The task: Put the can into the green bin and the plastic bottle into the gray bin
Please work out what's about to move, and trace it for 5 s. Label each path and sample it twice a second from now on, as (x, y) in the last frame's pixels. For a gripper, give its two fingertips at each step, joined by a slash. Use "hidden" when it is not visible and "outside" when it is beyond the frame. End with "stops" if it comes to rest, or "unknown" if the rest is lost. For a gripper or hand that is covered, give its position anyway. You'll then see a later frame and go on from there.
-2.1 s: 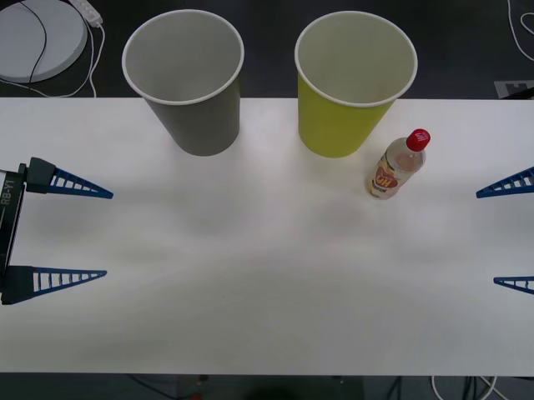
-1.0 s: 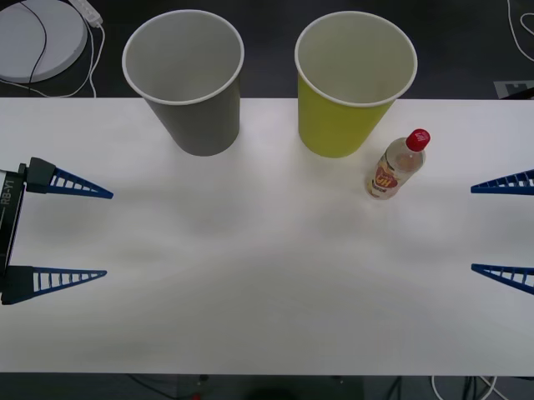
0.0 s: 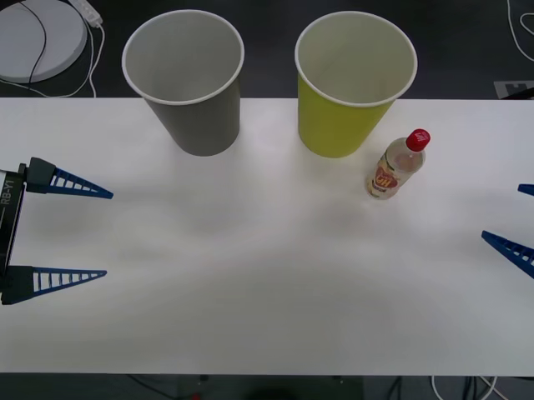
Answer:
robot's right gripper: (487, 235)/(520, 190) (510, 223)/outside (490, 224)/(532, 191) (463, 218)/(502, 186) (430, 210)/(467, 177) (407, 206)/(444, 173) (388, 194)/(426, 163) (375, 188)/(412, 158) (363, 180)/(399, 151) (361, 176)/(397, 148) (373, 167)/(387, 156)

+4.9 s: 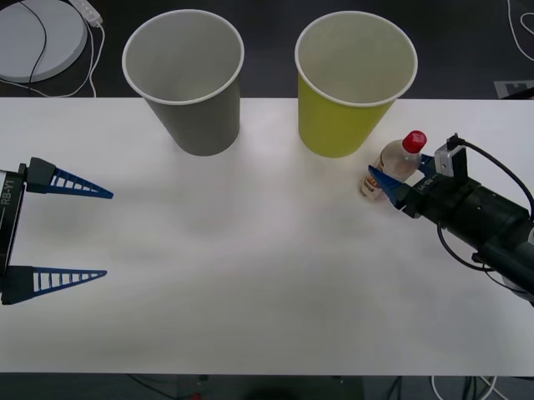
plastic bottle with red cap: (391, 168) (393, 168) (398, 171) (410, 177) (421, 183) (429, 183) (426, 175) (422, 168) (414, 155) (403, 138) (392, 118)
robot's right gripper: (370, 169)/(390, 153) (375, 165)/(384, 158) (379, 166)/(388, 160) (390, 172)/(399, 165) (401, 178)/(410, 170) (405, 180)/(414, 171) (402, 175)/(411, 165) (397, 166)/(406, 156) (386, 159)/(396, 147) (371, 144)/(381, 131) (369, 129)/(379, 114)

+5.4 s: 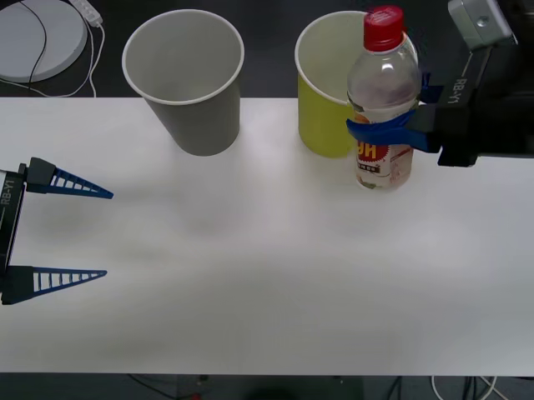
plastic bottle with red cap: (383, 102) (370, 78) (355, 55) (328, 37) (291, 24) (257, 12) (224, 4) (200, 2) (182, 1) (176, 1) (183, 38)
robot's right gripper: (352, 117)/(360, 102) (326, 90)/(335, 75) (326, 68)/(335, 53) (305, 49)/(314, 36) (266, 29)/(276, 17) (236, 16)/(248, 5) (206, 6)/outside (182, 2)/outside outside outside outside

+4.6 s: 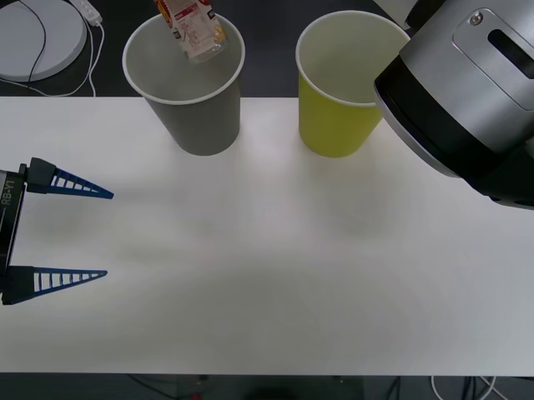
plastic bottle with red cap: (174, 1) (185, 47) (196, 94) (201, 113) stops
robot's right gripper: outside outside (133, 2)/outside outside (165, 3)/outside (190, 23)/outside (215, 56)/(254, 9) (257, 99)/(289, 42) (299, 143)/(324, 78) (340, 190)/(355, 118) (384, 230)/(388, 152)

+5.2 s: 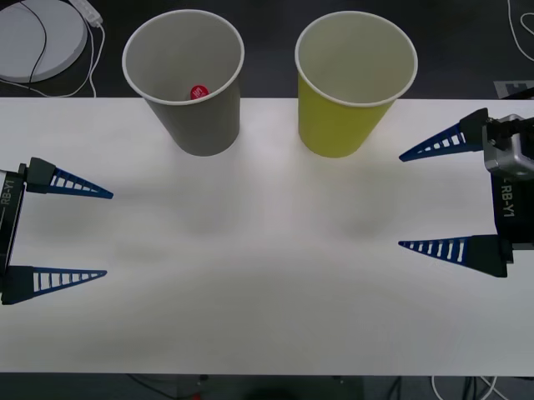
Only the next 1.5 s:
robot's right gripper: (404, 240)/(403, 162) (433, 254)/(426, 176) (450, 261)/(439, 183) (454, 269)/(443, 192)

